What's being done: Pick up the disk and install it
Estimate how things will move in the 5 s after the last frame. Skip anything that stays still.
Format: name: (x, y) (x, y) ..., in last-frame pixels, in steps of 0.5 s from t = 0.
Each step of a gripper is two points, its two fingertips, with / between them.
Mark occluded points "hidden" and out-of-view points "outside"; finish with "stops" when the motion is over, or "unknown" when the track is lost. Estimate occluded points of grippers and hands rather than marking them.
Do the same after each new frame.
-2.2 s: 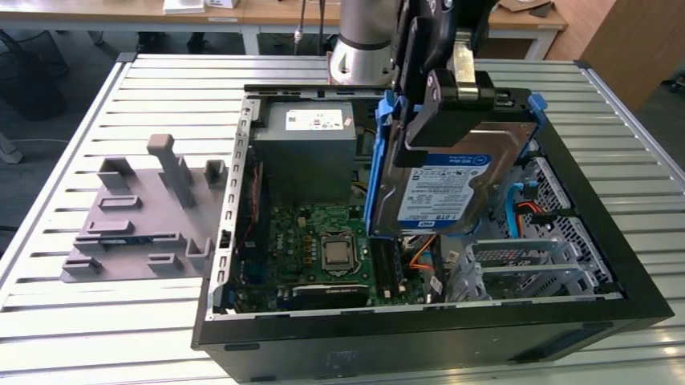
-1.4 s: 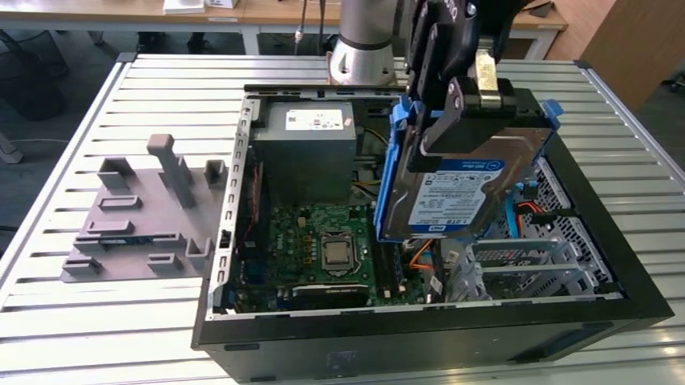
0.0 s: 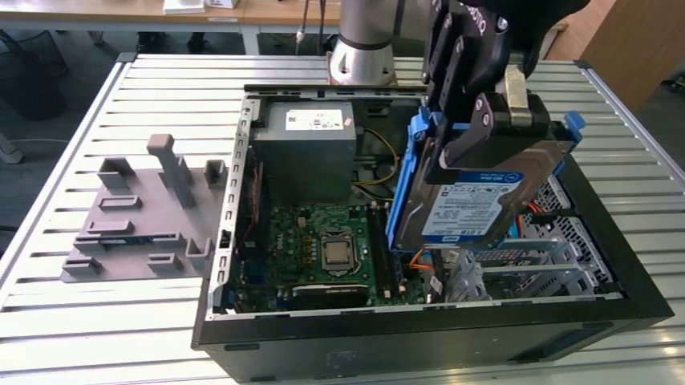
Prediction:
hard disk in blue caddy: (471, 186) (478, 188) (486, 189) (493, 191) (501, 192) (510, 194) (516, 195) (522, 196) (529, 197) (534, 197) (539, 198)
black two-finger gripper: (441, 181)/(439, 167) (450, 183)/(447, 169) (458, 184)/(455, 171) (467, 186)/(464, 172) (475, 188)/(472, 174) (485, 190)/(482, 176) (491, 192)/(488, 178) (498, 193)/(494, 179) (507, 193)/(502, 180) (513, 194)/(508, 180) (518, 194)/(514, 181)

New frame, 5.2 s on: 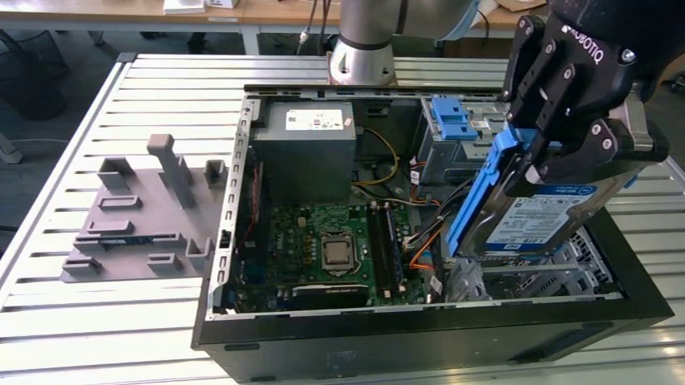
hard disk in blue caddy: (541, 198) (551, 199) (560, 201) (564, 203) (566, 205) (566, 207) (566, 209) stops
black two-finger gripper: (520, 195)/(516, 181) (532, 196)/(527, 182) (541, 198)/(536, 184) (547, 200)/(542, 186) (549, 202)/(545, 188) (550, 204)/(546, 190) (551, 206)/(547, 192) stops

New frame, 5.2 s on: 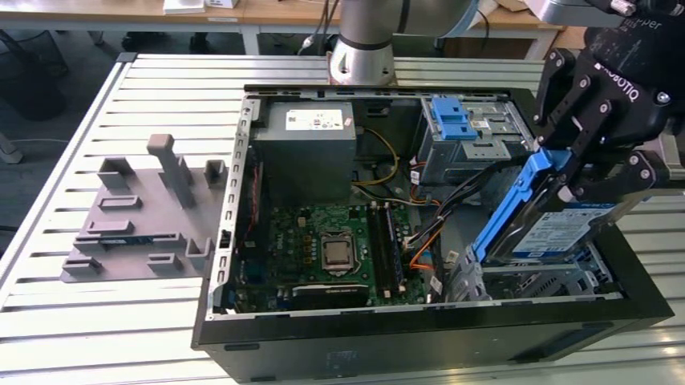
hard disk in blue caddy: (566, 213) (564, 215) (562, 218) (560, 220) (558, 222) (556, 224) (555, 226) (553, 228) (552, 229) stops
black two-finger gripper: (551, 210)/(547, 196) (549, 212)/(544, 198) (546, 214)/(542, 201) (544, 217)/(539, 203) (542, 219)/(537, 206) (540, 221)/(536, 208) (539, 223)/(534, 210) (537, 226)/(533, 212) (536, 228)/(531, 214) stops

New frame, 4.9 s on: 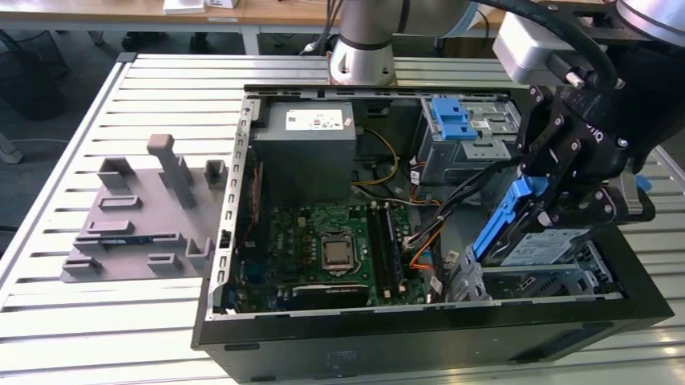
hard disk in blue caddy: (549, 232) (547, 235) (544, 238) (542, 241) (539, 243) (537, 246) (535, 248) (533, 249) stops
black two-finger gripper: (533, 231)/(529, 217) (530, 234)/(526, 220) (527, 237)/(523, 223) (524, 240)/(520, 226) (522, 243)/(518, 229) (520, 246)/(515, 233) (517, 249)/(513, 235) (515, 250)/(510, 237) stops

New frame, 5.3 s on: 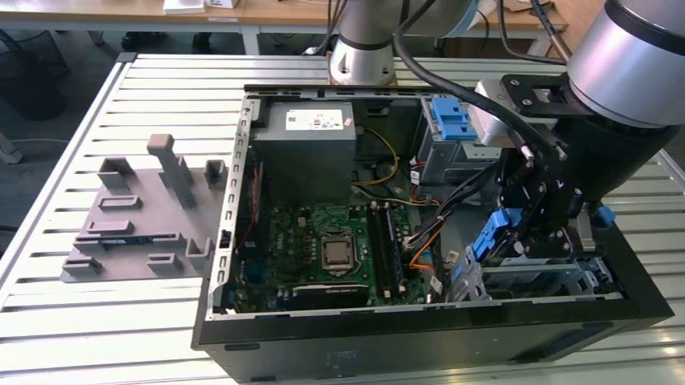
hard disk in blue caddy: (530, 252) (529, 253) (528, 254) (528, 255) (522, 262) (516, 269) (511, 276) stops

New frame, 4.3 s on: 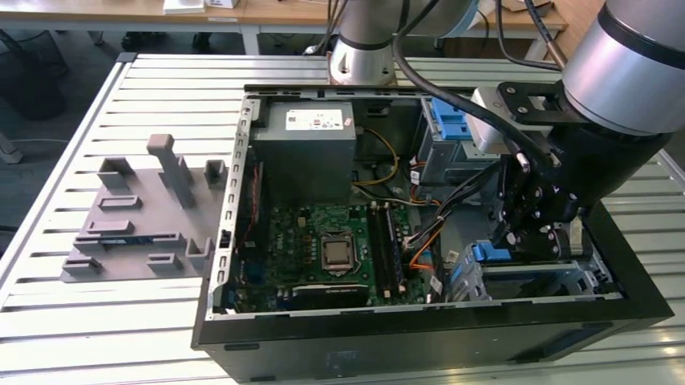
black two-finger gripper: (513, 262)/(502, 237) (514, 262)/(503, 237) (519, 259)/(508, 236) (523, 256)/(512, 233) (527, 253)/(516, 231) (534, 250)/(523, 228) (541, 247)/(530, 226) (547, 244)/(536, 224) (549, 240)/(538, 221) (551, 237)/(540, 218) (553, 233)/(543, 215)

